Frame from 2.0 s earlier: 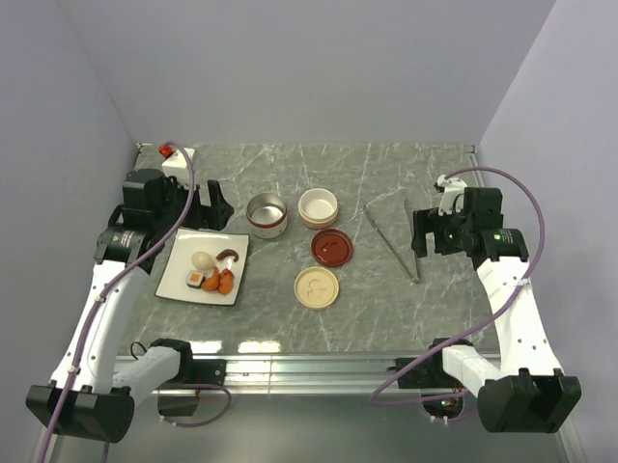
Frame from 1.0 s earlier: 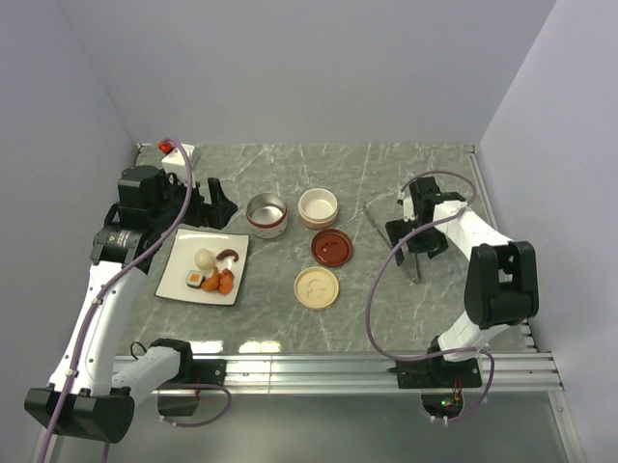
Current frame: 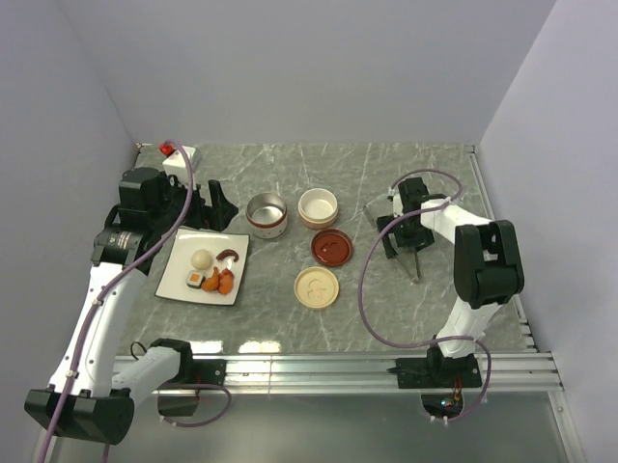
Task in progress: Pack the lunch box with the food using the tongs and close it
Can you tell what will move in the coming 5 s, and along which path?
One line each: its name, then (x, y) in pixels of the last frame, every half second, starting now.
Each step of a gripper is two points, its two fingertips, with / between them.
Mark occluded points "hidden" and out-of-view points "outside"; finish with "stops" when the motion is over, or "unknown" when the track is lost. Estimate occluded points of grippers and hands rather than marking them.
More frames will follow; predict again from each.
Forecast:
metal tongs: (400, 238) (397, 238) (396, 235) (392, 227) (379, 214) (347, 217) (276, 233) (233, 238) (225, 245) (224, 248) (225, 250)
robot's left gripper: (205, 201)/(237, 208) (205, 201)/(237, 208) (206, 201)/(237, 208) (208, 202)/(239, 211) (223, 209)/(248, 227) (213, 190)/(238, 202) (182, 178)/(202, 175) (175, 189)/(194, 184) (177, 193)/(195, 187) stops
robot's right gripper: (388, 256)/(415, 250) (386, 253)/(412, 247) (389, 250)/(408, 246) (390, 239)/(405, 237) (379, 225)/(391, 222) (350, 232)/(360, 221) (292, 244)/(298, 229) (243, 246)/(249, 230) (235, 258)/(241, 243) (236, 263)/(242, 248) (235, 263)/(242, 247)

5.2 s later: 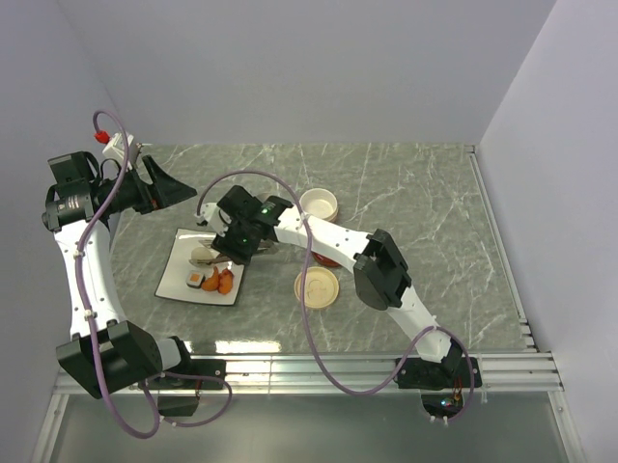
metal tongs: (226, 251) (226, 250) (250, 222) (276, 200) (286, 211) (282, 210) (264, 213) (224, 264) (221, 271) (220, 272) (226, 254)
round cream bun: (201, 256) (202, 252) (222, 216) (246, 188) (259, 206) (265, 215) (265, 216) hidden hidden hidden (270, 214)
sushi roll piece: (195, 279) (195, 279) (195, 279) (195, 279) (195, 279) (195, 279) (195, 279) (195, 279) (195, 279) (195, 278) (200, 255)
robot's right gripper: (237, 264)/(243, 247) (238, 262)/(243, 250) (245, 230)/(252, 219) (286, 211)/(295, 202) (289, 222)/(298, 212) (286, 224)/(298, 212) (271, 223)/(281, 210) (237, 275)/(243, 258) (231, 281)/(238, 264) (232, 283)/(238, 269) (233, 274)/(238, 263)

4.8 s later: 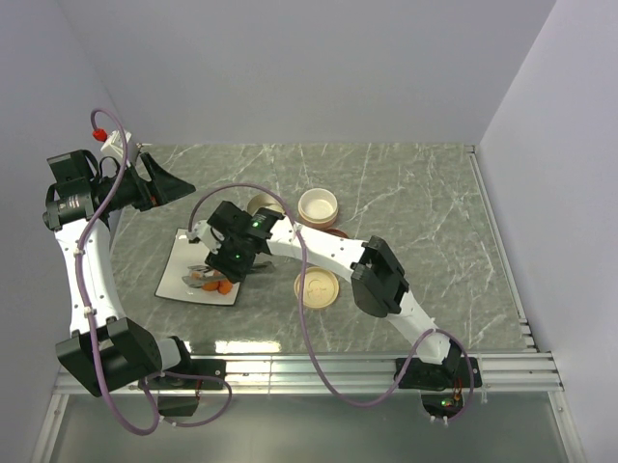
metal tongs: (220, 273) (234, 231) (283, 204) (288, 207) (287, 210) (290, 208) (295, 205) (291, 206) (272, 214) (248, 258) (255, 269)
sushi roll piece: (196, 277) (206, 227) (255, 199) (260, 204) (260, 207) (264, 205) (269, 204) (273, 209) hidden hidden (274, 205)
robot's right gripper: (232, 282)/(237, 270) (242, 242)/(248, 233) (294, 204)/(302, 198) (291, 218)/(298, 212) (290, 221)/(297, 215) (295, 216)/(304, 209) (296, 215)/(307, 207) (295, 215)/(308, 205) (282, 214)/(293, 202) (255, 268)/(260, 251) (259, 280)/(263, 263)

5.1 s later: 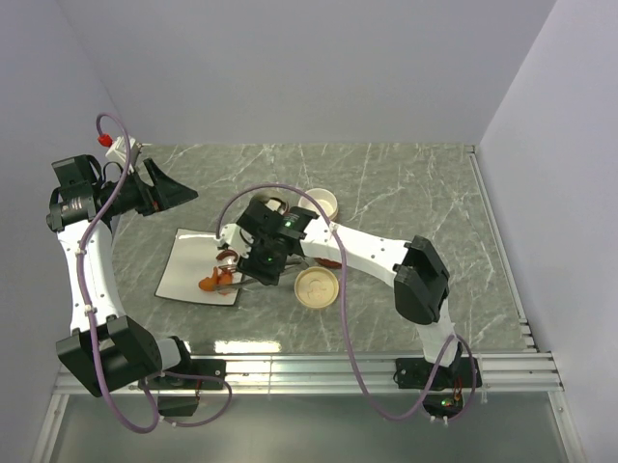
metal tongs: (258, 271) (245, 265) (241, 273) (241, 272) (240, 265) (237, 261) (234, 256) (265, 231) (322, 212) (340, 206) (337, 208)
orange chicken drumstick: (209, 282) (209, 282) (209, 282) (208, 282) (207, 273) (203, 268) (199, 263) (228, 232) (293, 207) (315, 201) (314, 204)
robot's right gripper: (265, 284)/(269, 267) (255, 274)/(258, 255) (251, 281)/(252, 263) (251, 280)/(250, 264) (244, 272)/(244, 260) (243, 272)/(243, 261) (240, 265)/(240, 255) (273, 226)/(276, 215) (334, 217)/(339, 209) (344, 213)/(350, 206) (341, 218)/(347, 211)

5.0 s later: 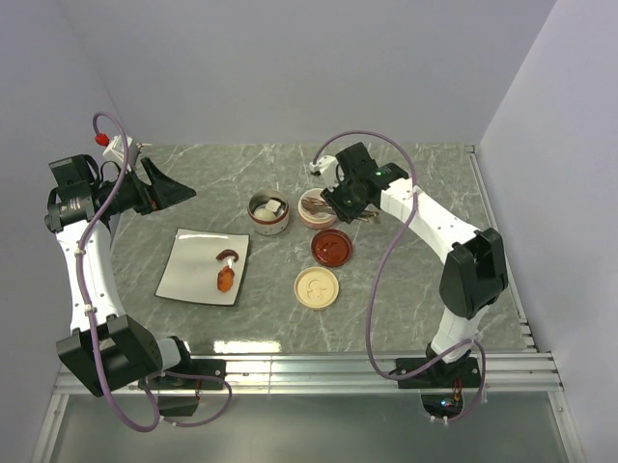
metal tongs: (337, 208) (339, 209) (339, 211) (333, 208) (303, 226) (257, 270) (252, 273) (251, 272) (246, 270) (255, 274) (254, 277)
robot's right gripper: (341, 218)/(347, 211) (343, 218)/(349, 211) (344, 223)/(352, 213) (340, 217)/(351, 205) (303, 238)/(310, 224) (269, 286)/(274, 271) (261, 288)/(269, 273) (260, 285)/(271, 270) (253, 284)/(264, 271) (262, 285)/(271, 271) (260, 290)/(269, 275)

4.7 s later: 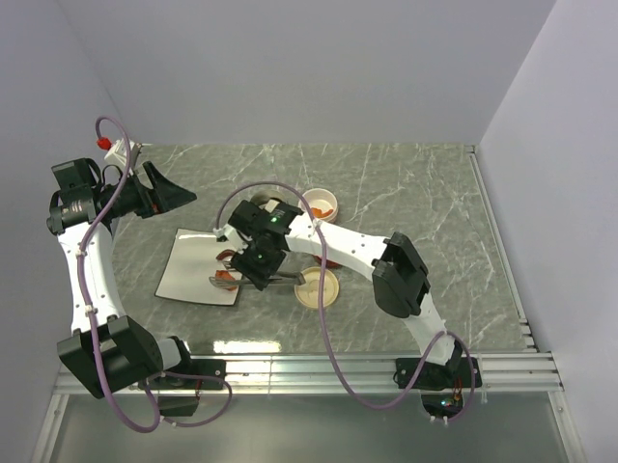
metal tongs: (254, 276) (254, 278) (253, 278) (250, 271) (263, 245) (313, 206) (347, 194) (348, 194) (348, 198) (349, 201) (340, 196)
orange-brown chicken wing: (226, 281) (225, 279) (224, 277) (225, 274) (229, 248) (276, 202) (316, 191) (320, 191) (321, 196) (323, 203) (323, 205)
robot's right gripper: (260, 289)/(269, 275) (261, 288)/(269, 274) (261, 287)/(267, 276) (259, 279)/(264, 270) (264, 258)/(269, 250) (314, 219)/(320, 213) (353, 203)/(360, 197) (352, 203)/(358, 197) (352, 207)/(358, 201) stops

